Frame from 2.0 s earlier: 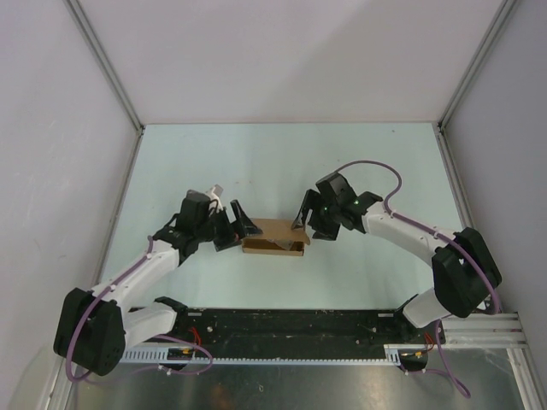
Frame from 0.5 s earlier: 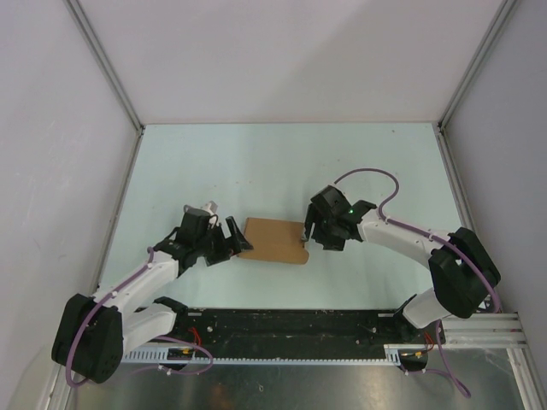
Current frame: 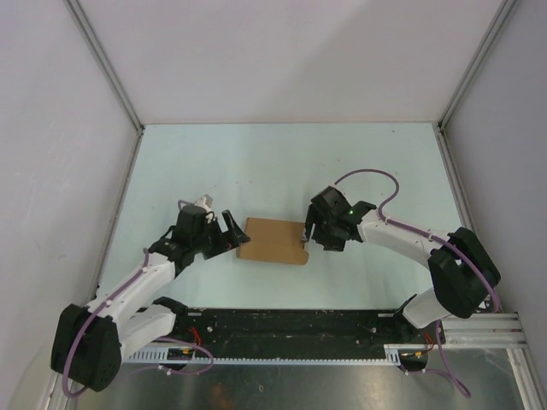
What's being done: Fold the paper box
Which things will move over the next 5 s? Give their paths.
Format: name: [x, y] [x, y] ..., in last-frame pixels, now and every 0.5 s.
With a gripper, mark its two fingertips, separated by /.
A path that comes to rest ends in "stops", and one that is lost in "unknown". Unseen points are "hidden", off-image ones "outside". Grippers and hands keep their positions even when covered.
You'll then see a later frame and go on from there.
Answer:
robot's left gripper: [227, 248]/[248, 239] [220, 251]/[242, 241] [220, 250]/[242, 241] [218, 246]/[241, 237] [217, 240]/[240, 230] [230, 226]/[251, 218] [244, 227]/[264, 222] [245, 234]/[266, 230] [243, 239]/[263, 235] [243, 244]/[262, 240] [245, 247]/[264, 243]
robot's right gripper: [303, 241]/[324, 247] [302, 242]/[323, 248] [300, 243]/[322, 249] [300, 242]/[321, 248] [298, 242]/[319, 247] [292, 245]/[311, 250] [288, 237]/[306, 244] [289, 236]/[306, 242] [295, 234]/[313, 240] [301, 235]/[320, 241] [304, 237]/[322, 242]

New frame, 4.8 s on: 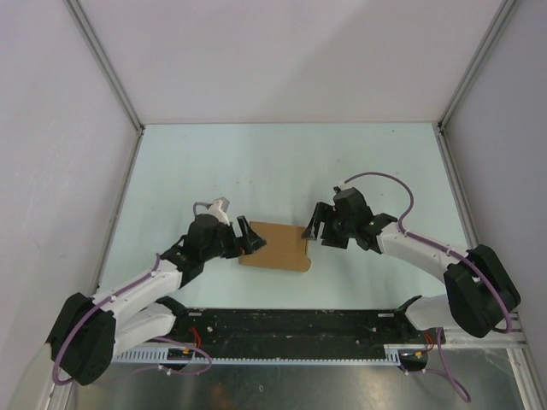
robot's left gripper: [245, 246]/[265, 242] [235, 253]/[256, 248] [232, 254]/[253, 251] [240, 252]/[259, 250] [241, 254]/[260, 253] [244, 254]/[263, 253] [247, 253]/[265, 252] [246, 254]/[264, 253] [246, 254]/[264, 254] stops
robot's right gripper: [303, 237]/[322, 242] [303, 247]/[322, 251] [299, 256]/[317, 260] [295, 256]/[312, 259] [294, 256]/[311, 260] [293, 257]/[308, 261] [291, 258]/[306, 261] [292, 259]/[306, 262] [294, 258]/[310, 261] stops

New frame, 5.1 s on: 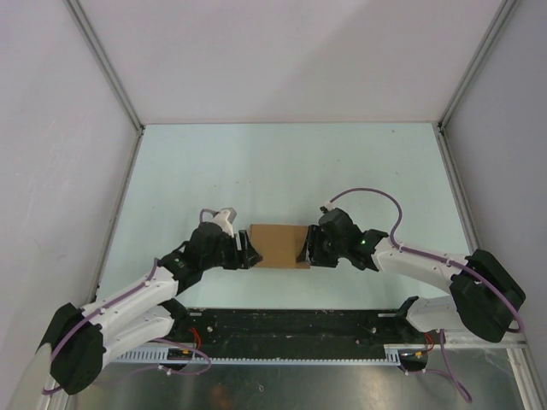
robot's left gripper: [245, 257]/[261, 257] [246, 259]/[262, 260] [248, 258]/[261, 258] [249, 261]/[259, 261] [249, 260]/[259, 261] [249, 261]/[259, 261] [249, 261]/[258, 261] [247, 255]/[259, 255] [242, 237]/[258, 238] [256, 214]/[271, 217] [274, 209]/[289, 217]
robot's right gripper: [298, 260]/[310, 263] [298, 260]/[310, 262] [298, 261]/[310, 263] [299, 261]/[309, 263] [302, 263]/[313, 264] [305, 264]/[315, 265] [306, 264]/[313, 265] [306, 262]/[314, 263] [306, 253]/[320, 254] [317, 242]/[332, 244] [326, 251]/[340, 252]

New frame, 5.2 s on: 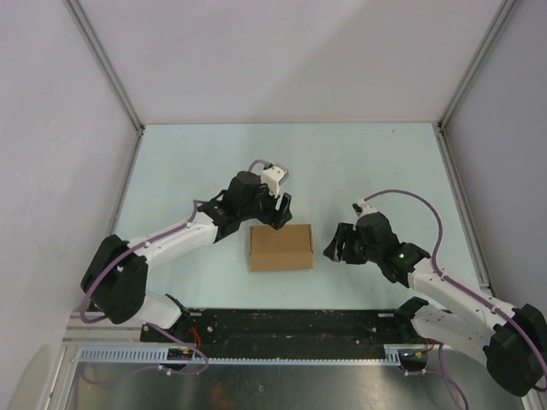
robot's left gripper: [275, 205]/[291, 216] [279, 213]/[290, 222] [280, 216]/[291, 226] [276, 218]/[287, 227] [277, 220]/[287, 229] stops
robot's right gripper: [325, 252]/[339, 253] [322, 257]/[334, 257] [310, 261]/[320, 260] [298, 265]/[303, 264] [289, 266]/[294, 265] [288, 266]/[293, 265] [288, 266]/[293, 265] [289, 266]/[293, 265] [297, 254]/[303, 252] [311, 260]/[314, 260] [309, 265]/[311, 264]

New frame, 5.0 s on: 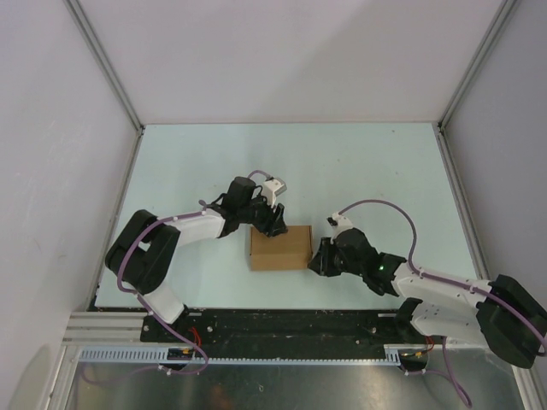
robot's left gripper: [279, 222]/[288, 230] [279, 222]/[288, 230] [280, 222]/[288, 230] [280, 222]/[288, 230] [280, 222]/[288, 229] [271, 227]/[282, 233] [256, 236]/[271, 239] [251, 235]/[267, 237] [252, 239]/[268, 241] stops
robot's right gripper: [309, 265]/[311, 264] [308, 263]/[310, 263] [307, 262]/[309, 262] [308, 259]/[310, 259] [310, 255]/[311, 255] [296, 262]/[298, 261] [282, 279]/[284, 278] [260, 282]/[262, 281] [254, 282]/[256, 281] stops

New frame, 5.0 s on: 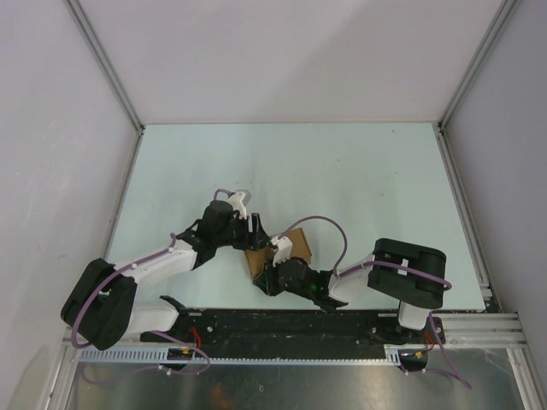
robot's left gripper: [255, 239]/[271, 241] [256, 239]/[271, 241] [255, 240]/[270, 242] [254, 242]/[270, 243] [255, 238]/[272, 240] [268, 225]/[284, 228] [280, 228]/[293, 231] [282, 229]/[295, 233] [285, 229]/[296, 232] [287, 227]/[298, 231] [280, 214]/[295, 218]
robot's right gripper: [254, 279]/[256, 279] [255, 277]/[257, 276] [256, 276]/[258, 275] [258, 279]/[261, 277] [268, 273]/[271, 271] [318, 254]/[320, 254] [317, 257]/[319, 256] [312, 256]/[312, 256] [309, 254]/[309, 254] [308, 254]/[308, 254] [320, 246]/[320, 246]

